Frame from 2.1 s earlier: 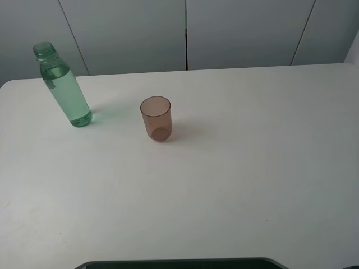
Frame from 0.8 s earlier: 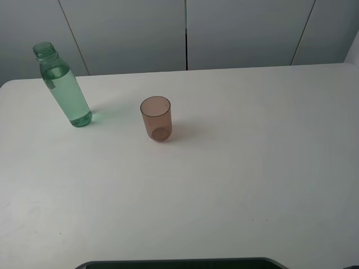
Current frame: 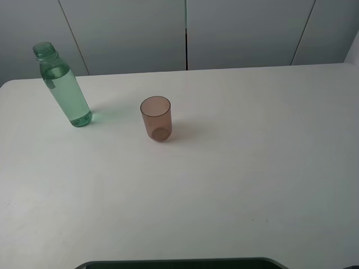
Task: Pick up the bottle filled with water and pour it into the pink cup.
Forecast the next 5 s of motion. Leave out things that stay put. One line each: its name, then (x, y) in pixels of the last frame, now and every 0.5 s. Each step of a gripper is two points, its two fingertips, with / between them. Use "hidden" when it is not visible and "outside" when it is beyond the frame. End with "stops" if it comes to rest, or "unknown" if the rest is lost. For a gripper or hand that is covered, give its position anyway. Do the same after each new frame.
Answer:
green water bottle: (63, 86) (63, 86) (63, 86) (63, 86) (63, 86) (63, 86) (63, 86) (65, 85) (70, 83) (75, 83) (79, 84)
black robot gripper: outside outside outside (31, 86)/(2, 84) (52, 80)/(16, 78) (68, 81)/(34, 77) (79, 82)/(49, 78) (88, 83)/(59, 78) (91, 81)/(64, 76) (95, 81)/(68, 75) (99, 82)/(71, 76)

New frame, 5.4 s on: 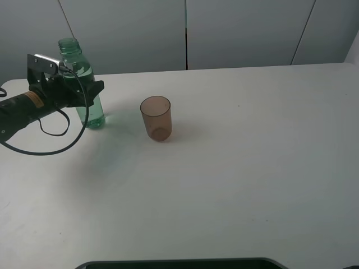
green water bottle: (82, 85) (84, 54) (112, 50) (137, 71) (118, 66) (101, 68) (103, 73) (110, 76) stops
black robot gripper: (103, 83)/(74, 77) (107, 56)/(77, 48) (132, 62)/(106, 45) (155, 86)/(136, 62) (138, 79)/(116, 57) (122, 81)/(100, 58) (123, 87)/(105, 61) (127, 92)/(116, 62) (126, 93)/(119, 62) (124, 92)/(120, 61) (121, 91)/(121, 61)

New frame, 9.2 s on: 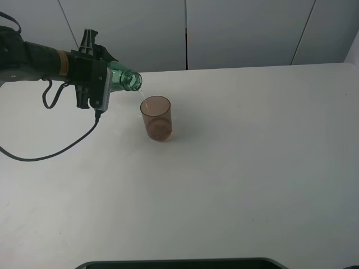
green water bottle: (107, 76) (107, 76) (109, 77) (108, 77) (112, 79) (113, 77) (113, 74) (107, 58) (100, 42) (89, 44) (76, 53)
black robot gripper: (115, 91)/(118, 62) (115, 91)/(118, 62) (116, 93)/(121, 63) (114, 93)/(119, 64) (116, 95)/(124, 66) (117, 93)/(125, 64) (118, 90)/(124, 61) (119, 66)/(109, 47) (120, 43)/(94, 33) (110, 41)/(80, 36) (96, 50)/(67, 47)

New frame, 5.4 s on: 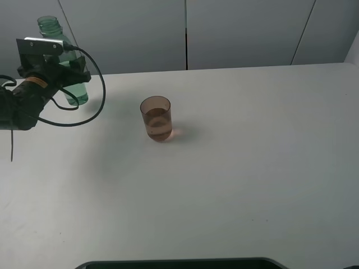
green water bottle: (65, 62) (70, 64) (75, 67) (80, 69) stops
black robot gripper: (84, 58)/(54, 57) (88, 60)/(60, 59) (93, 62)/(66, 61) (98, 62)/(71, 62) (102, 61)/(73, 60) (100, 45)/(69, 44) (84, 16)/(51, 14) (53, 2)/(19, 0) (27, 33)/(1, 21) (12, 65)/(0, 49) outside

